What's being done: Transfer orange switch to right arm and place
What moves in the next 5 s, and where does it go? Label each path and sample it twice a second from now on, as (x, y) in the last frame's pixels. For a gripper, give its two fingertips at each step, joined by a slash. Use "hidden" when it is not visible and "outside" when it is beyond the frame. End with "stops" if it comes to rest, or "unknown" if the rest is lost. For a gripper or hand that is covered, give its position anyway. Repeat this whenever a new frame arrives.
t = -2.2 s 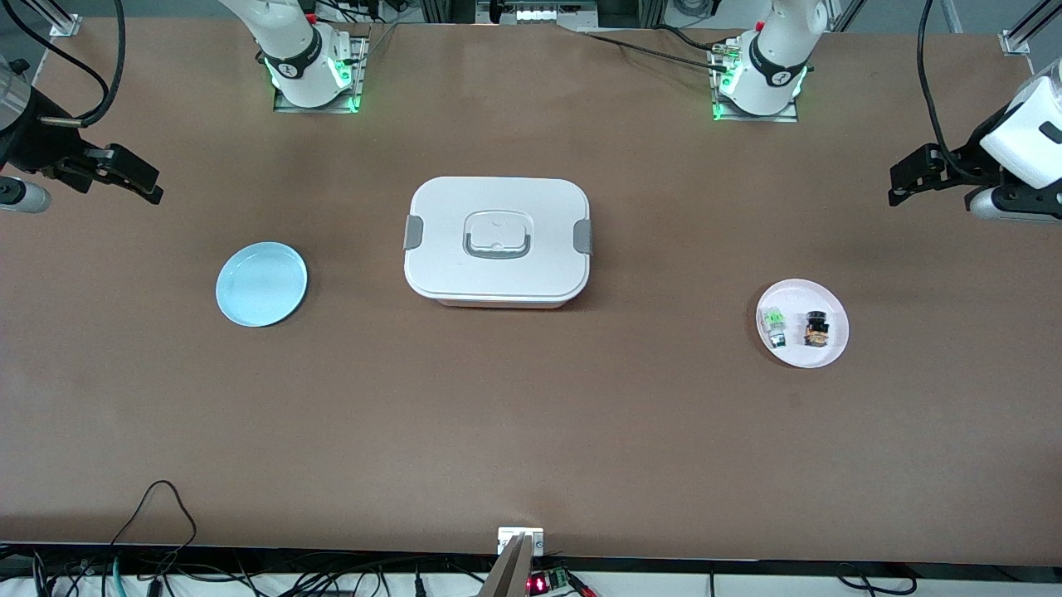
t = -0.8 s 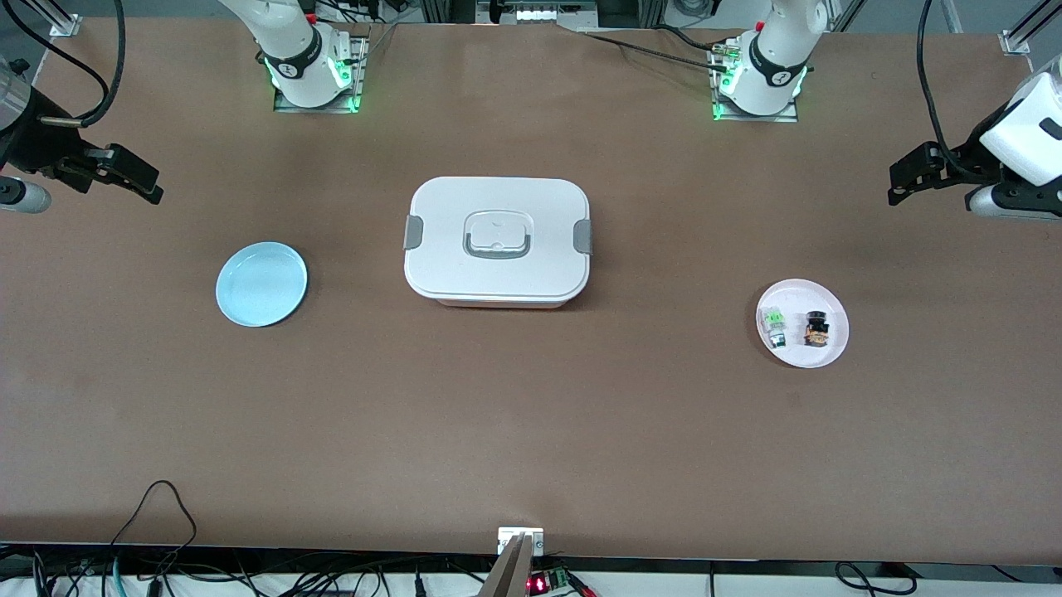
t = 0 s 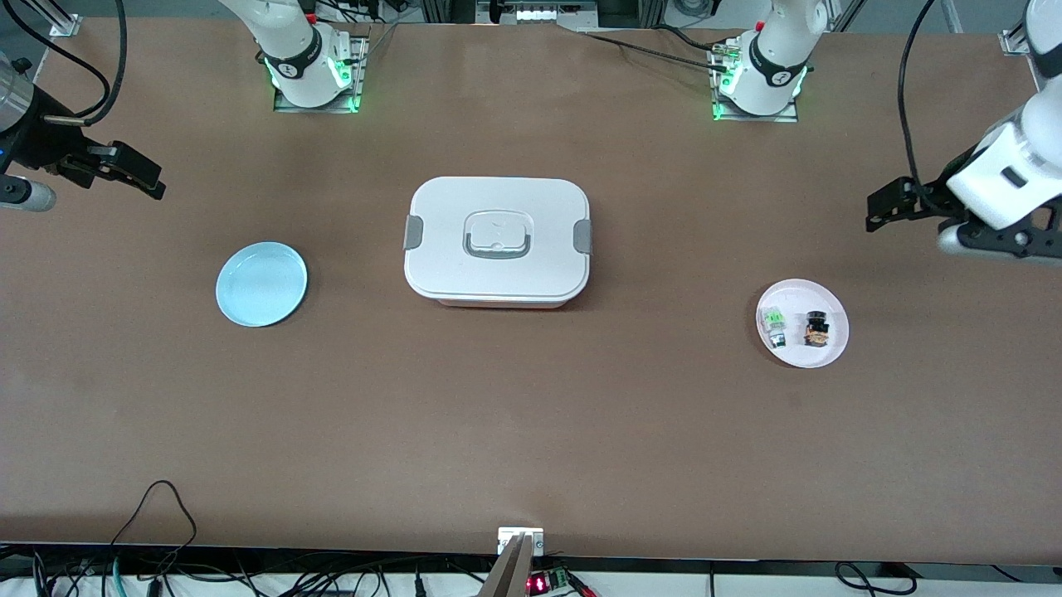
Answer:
orange and black switch: (816, 328) (816, 328) (816, 328) (816, 328) (816, 328) (816, 328) (816, 328) (811, 325) (765, 303) (672, 261) (579, 220)
robot's left gripper: (868, 226)/(934, 234) (857, 258)/(909, 282) (839, 276)/(862, 320) (817, 293)/(827, 337) (818, 304)/(826, 347) (813, 303)/(819, 345) (812, 307)/(818, 347) (813, 313)/(817, 345) (771, 302)/(776, 337) (659, 270)/(664, 310) (558, 198)/(558, 248)
robot's right gripper: (91, 181)/(156, 192) (91, 180)/(157, 190) (105, 191)/(170, 199) (105, 196)/(170, 204) (104, 195)/(168, 203) (105, 193)/(170, 201) (105, 193)/(169, 201) (140, 191)/(198, 196) (222, 178)/(260, 173) (285, 179)/(303, 167) (331, 197)/(330, 184)

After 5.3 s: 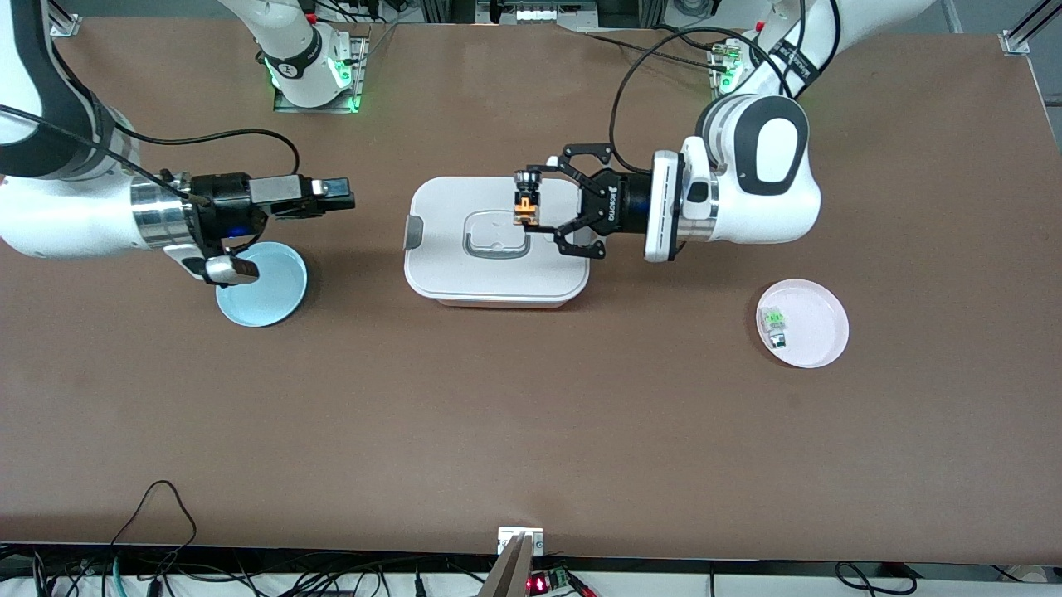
orange and black switch: (526, 196) (483, 161) (479, 159) (480, 160) (480, 161) (478, 162) (471, 167) (432, 191) (365, 225) (290, 250) hidden
robot's left gripper: (525, 170)/(523, 224) (479, 130)/(476, 186) (479, 133)/(476, 189) (479, 133)/(476, 189) (479, 133)/(477, 189) (480, 129)/(477, 190) (518, 151)/(519, 225) (683, 263)/(695, 333) (817, 292)/(835, 354) (912, 286)/(946, 338) (938, 254)/(993, 287)
robot's right gripper: (355, 198)/(350, 186) (430, 191)/(434, 178) (461, 166)/(462, 166) (485, 161)/(484, 165) (494, 159)/(494, 163) (494, 158)/(494, 161) (493, 159)/(494, 162) (439, 195)/(450, 190) (357, 232)/(374, 218) (274, 260)/(292, 242) (250, 290)/(262, 270)

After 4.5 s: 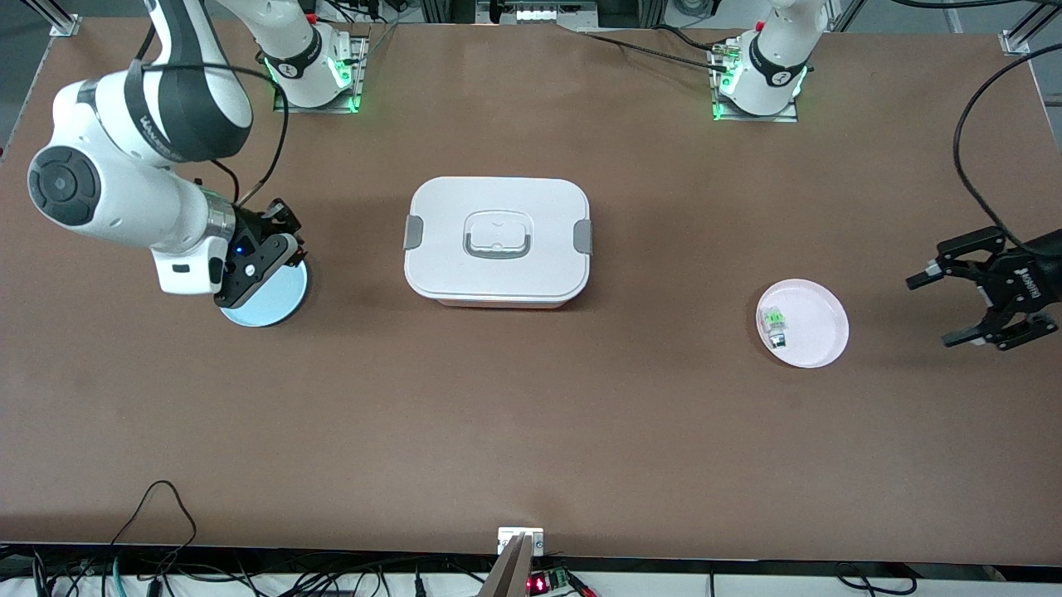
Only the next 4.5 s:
orange and black switch: (290, 250) hidden hidden (267, 294) stops
robot's left gripper: (908, 288)/(941, 340) (938, 258)/(991, 294) (934, 183)/(1004, 190) (905, 181)/(981, 179) (909, 194)/(979, 193) (902, 206)/(971, 209) (904, 213)/(973, 217) stops
robot's right gripper: (277, 258)/(296, 240) (250, 288)/(262, 268) (252, 308)/(260, 288) (259, 307)/(266, 289) (251, 319)/(265, 282) (199, 302)/(233, 263) (150, 235)/(209, 215) (95, 181)/(165, 180) (82, 193)/(150, 196) (90, 187)/(156, 194)

